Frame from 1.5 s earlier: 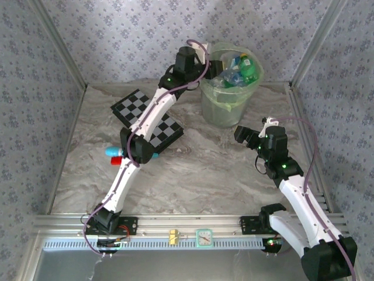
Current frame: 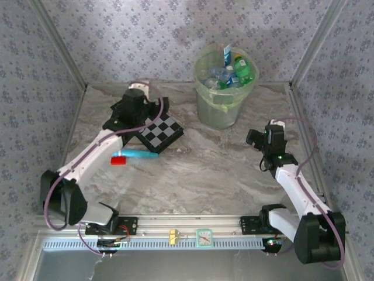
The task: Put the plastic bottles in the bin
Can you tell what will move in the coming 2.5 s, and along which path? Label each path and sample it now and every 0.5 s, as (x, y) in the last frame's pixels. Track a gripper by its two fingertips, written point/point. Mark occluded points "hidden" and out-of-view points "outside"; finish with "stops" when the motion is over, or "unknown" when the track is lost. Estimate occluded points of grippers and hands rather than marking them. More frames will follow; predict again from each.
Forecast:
robot's left gripper: (143, 99)/(164, 99) (102, 133)/(124, 128) (101, 139)/(121, 136) (100, 139)/(121, 136) (103, 137)/(124, 134) (103, 136)/(124, 134)

